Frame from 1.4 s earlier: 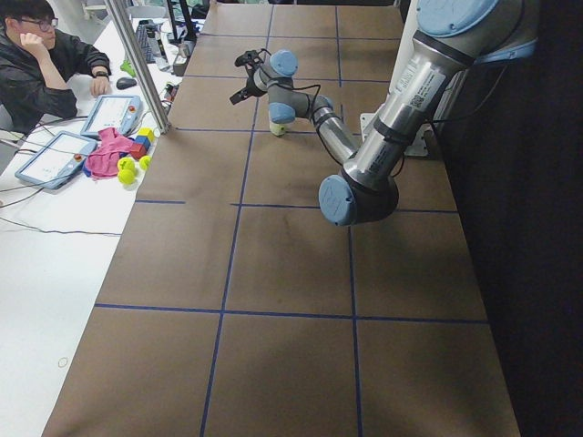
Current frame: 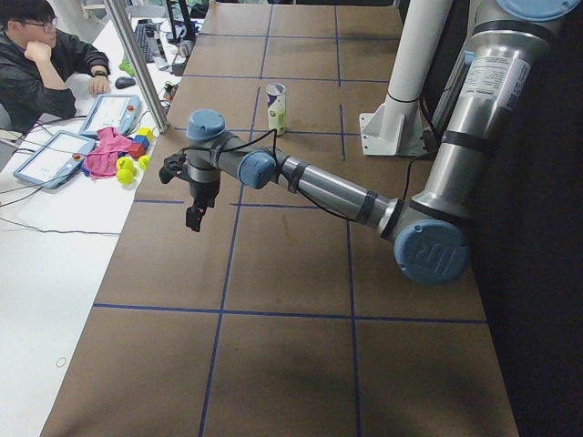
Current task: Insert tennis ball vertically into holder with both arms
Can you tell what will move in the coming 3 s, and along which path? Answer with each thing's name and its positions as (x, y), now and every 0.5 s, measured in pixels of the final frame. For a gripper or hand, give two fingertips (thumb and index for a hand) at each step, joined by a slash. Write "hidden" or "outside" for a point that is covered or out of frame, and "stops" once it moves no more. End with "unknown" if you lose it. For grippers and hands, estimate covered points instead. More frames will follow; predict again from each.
human hand on the left: (29, 49)/(30, 43) (35, 45)/(36, 39) (42, 41)/(42, 35) stops
robot's left gripper: (198, 231)/(211, 209) (239, 300)/(250, 271) (266, 321)/(272, 288) stops

